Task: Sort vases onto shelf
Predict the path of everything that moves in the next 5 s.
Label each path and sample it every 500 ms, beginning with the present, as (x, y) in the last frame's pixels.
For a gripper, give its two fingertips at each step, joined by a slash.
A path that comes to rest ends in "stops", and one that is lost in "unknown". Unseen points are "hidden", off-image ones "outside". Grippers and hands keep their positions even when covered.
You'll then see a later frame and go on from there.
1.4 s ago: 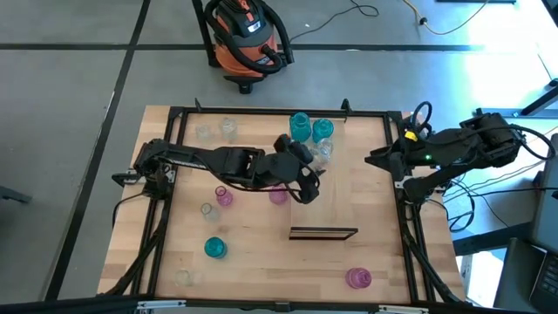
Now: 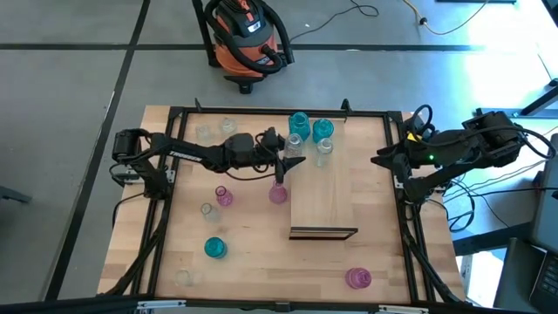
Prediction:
clear glass bottle vase: (294, 149) (298, 155) (301, 160) (304, 163) (305, 163) (306, 163) (307, 162) (307, 156) stops
robot's left gripper: (302, 145)/(305, 157) (308, 159)/(310, 173) (313, 154)/(317, 170) (315, 151)/(319, 167) (311, 137)/(316, 154) (308, 174)/(309, 181) (309, 182)/(309, 182) (309, 168)/(309, 168) (308, 166)/(308, 166) (292, 158)/(292, 158) (294, 151)/(294, 151)
robot's right gripper: (372, 159)/(377, 153) (370, 160)/(375, 154) (368, 164)/(373, 158) (367, 164)/(373, 159) (364, 168)/(369, 162) (359, 171)/(365, 164) (359, 174)/(364, 167) stops

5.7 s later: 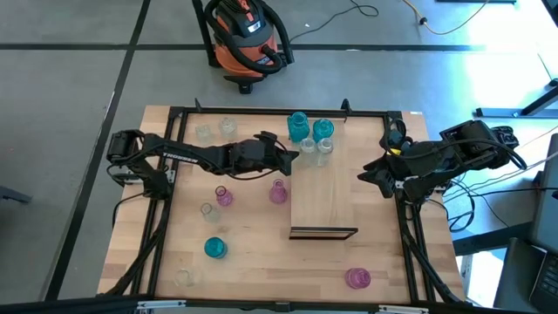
robot's left gripper: (299, 153)/(299, 153) (303, 154)/(303, 154) (301, 147)/(301, 147) (306, 145)/(306, 145) (305, 152)/(305, 152) (307, 152)/(307, 152) (309, 152)/(309, 152) (309, 151)/(309, 151) (310, 164)/(310, 164) (309, 117)/(309, 117) (278, 73)/(278, 73)

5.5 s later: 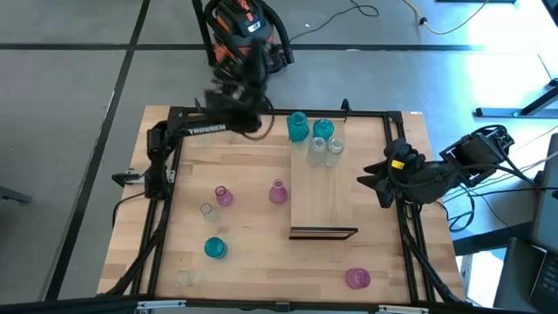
robot's left gripper: (249, 35)/(249, 35) outside outside (220, 112)/(220, 112) (285, 158)/(285, 158) (309, 154)/(309, 154) (307, 153)/(307, 153) (310, 149)/(310, 149) (312, 150)/(312, 150) (281, 137)/(281, 137) (286, 123)/(286, 123)
robot's right gripper: (358, 177)/(364, 169) (358, 168)/(365, 160) (356, 167)/(363, 160) (355, 160)/(362, 153) stops

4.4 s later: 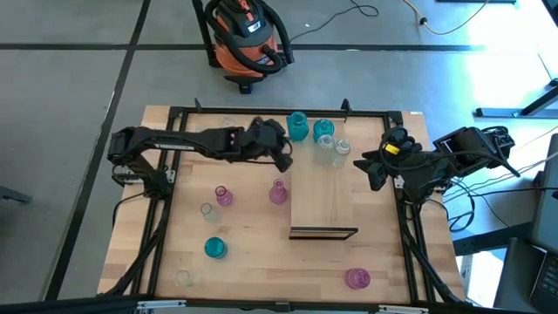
tall teal vase: (298, 127) (298, 127) (306, 131) (308, 132) (312, 132) (314, 131) stops
round teal vase: (323, 131) (323, 131) (327, 131) (328, 131) (332, 130) (334, 130) stops
robot's left gripper: (288, 139)/(288, 139) (281, 123)/(281, 123) (294, 132)/(294, 132) (297, 139)/(297, 139) (302, 129)/(302, 129) (301, 131)/(301, 131) (307, 140)/(307, 140) (307, 131)/(307, 131) (306, 123)/(306, 123) (271, 125)/(271, 125) (231, 129)/(231, 129)

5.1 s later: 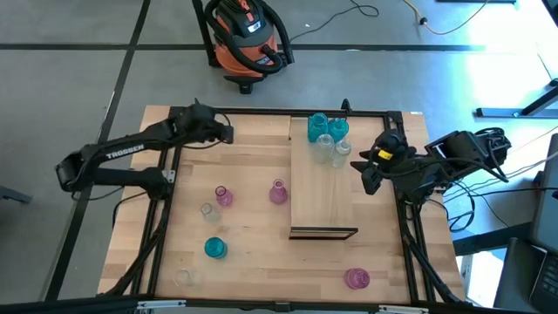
small pink vase: (224, 196) (224, 196) (224, 196) (224, 196) (232, 193) (256, 186) (295, 189) (300, 190) (303, 187) (303, 185) (306, 183)
robot's left gripper: (231, 129)/(231, 129) (223, 125)/(231, 126) (217, 175)/(223, 177) (213, 185)/(220, 190) (221, 194)/(222, 194) (246, 178)/(246, 178) (284, 185)/(284, 185) (290, 181)/(290, 182) (296, 185)/(296, 186) (297, 184)/(298, 186) (291, 177)/(293, 182)
robot's right gripper: (352, 163)/(359, 155) (347, 154)/(355, 149) (346, 154)/(354, 149) (346, 156)/(354, 150) (346, 161)/(353, 155) (344, 164)/(351, 156) (328, 183)/(330, 170) (301, 203)/(302, 184) (290, 190)/(294, 170) (289, 191)/(290, 182) (296, 185)/(298, 178)

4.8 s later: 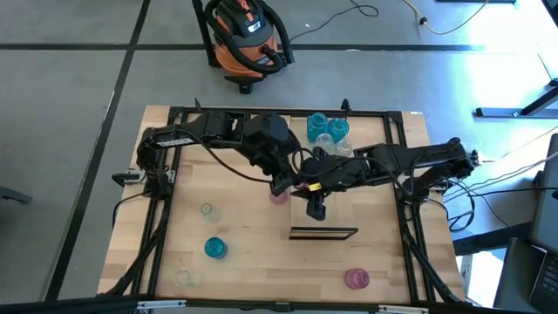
small pink vase: (303, 184) (314, 182) (328, 196) (336, 203) (343, 206) (348, 210) stops
robot's left gripper: (297, 180)/(299, 185) (259, 143)/(261, 149) (247, 130)/(249, 137) (250, 154)/(251, 158) (256, 150)/(256, 152) (264, 144)/(264, 146) stops
robot's right gripper: (292, 189)/(294, 181) (302, 180)/(305, 174) (327, 188)/(332, 184) (327, 189)/(332, 186) (337, 194)/(342, 191) (335, 201)/(345, 193) (336, 196)/(348, 187) (341, 196)/(352, 184) (375, 259)/(381, 245) (367, 283)/(374, 270) (373, 290)/(379, 277)

